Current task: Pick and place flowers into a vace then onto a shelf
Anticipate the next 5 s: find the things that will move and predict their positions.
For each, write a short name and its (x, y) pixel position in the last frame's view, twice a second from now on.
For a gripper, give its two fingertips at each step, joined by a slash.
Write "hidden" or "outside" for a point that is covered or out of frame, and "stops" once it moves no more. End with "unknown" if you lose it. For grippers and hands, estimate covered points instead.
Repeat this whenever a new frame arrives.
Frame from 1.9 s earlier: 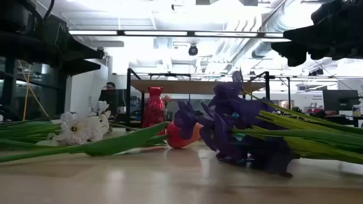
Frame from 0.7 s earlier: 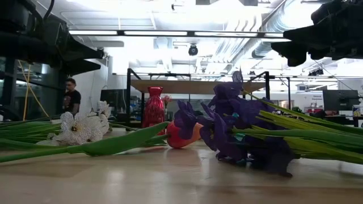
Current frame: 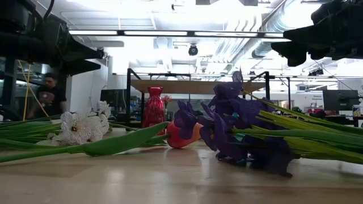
robot's left gripper: (100, 66)/(100, 55) (100, 60)/(101, 40) outside outside outside outside outside outside (83, 22)/outside (82, 23)/outside (81, 35)/(85, 12)
robot's right gripper: (283, 36)/(270, 45) (283, 36)/(270, 45) (283, 36)/(270, 46) (291, 13)/(274, 32) outside outside outside outside outside (326, 21)/(341, 36) (328, 77)/(349, 95)

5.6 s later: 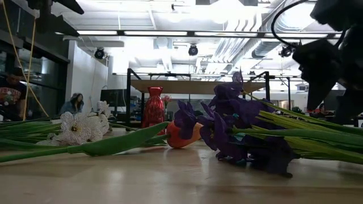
pink-red flower bunch: hidden hidden hidden hidden hidden (306, 109) (292, 71) (275, 21) (248, 17) (234, 21) (229, 24)
robot's right gripper: (307, 112)/(330, 128) (296, 133)/(320, 147) (302, 143)/(324, 153) (308, 147)/(319, 152) (320, 150)/(320, 150) (339, 126)/(340, 126) (323, 55)/(323, 55) outside outside outside (229, 7)/(229, 7)

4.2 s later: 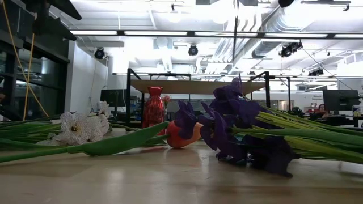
pink-red flower bunch: (237, 20) (232, 22) (230, 25) (229, 25) (227, 29) (225, 33) (222, 38) (215, 41) (211, 43) stops
robot's right gripper: outside (230, 2)/(230, 2) (230, 12)/(230, 12) (230, 13)/(230, 13) (226, 22)/(226, 22) (228, 37)/(228, 37) (224, 38)/(225, 39) (220, 41)/(223, 45) (225, 43)/(229, 48) (270, 50)/(268, 62) (333, 44)/(324, 67)

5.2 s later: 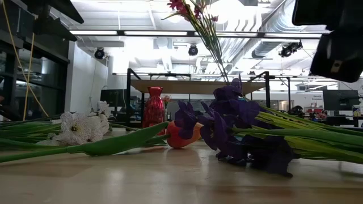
purple iris bunch: (267, 130) (267, 130) (267, 130) (267, 130) (267, 130) (268, 130) (266, 103) (262, 58) (258, 14) (292, 12) (288, 12)
robot's left gripper: (78, 41)/(84, 23) (78, 41)/(84, 23) (76, 42)/(82, 25) (72, 45)/(79, 29) stops
robot's right gripper: (348, 26)/(334, 56) outside outside outside outside outside outside outside outside outside outside

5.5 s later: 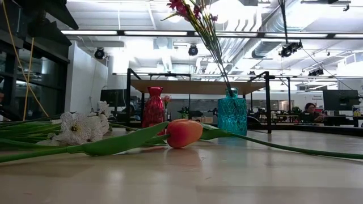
purple iris bunch: (283, 12) (259, 20) (236, 25) (229, 31) (233, 33) (228, 39) (222, 41) (219, 42) stops
robot's right gripper: outside (254, 16)/(254, 16) (234, 29)/(234, 29) (228, 40)/(228, 40) (230, 45)/(230, 45) (224, 59)/(225, 59) (218, 63)/(222, 64) (219, 63)/(228, 66) (233, 56)/(239, 61) (294, 59)/(293, 72) outside/(348, 43)

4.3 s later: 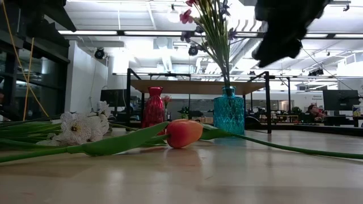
white flower bunch: (59, 129) (59, 129) (59, 129) (59, 129) (59, 129) (59, 129) (59, 129) (59, 129) (59, 129) (59, 129) (73, 88)
robot's left gripper: (71, 47)/(77, 31) (70, 47)/(77, 31) (64, 46)/(71, 22) (32, 48)/(41, 12) outside outside outside outside outside outside outside
robot's right gripper: (257, 60)/(259, 68) (343, 27)/(335, 53) outside outside outside outside outside outside outside outside outside

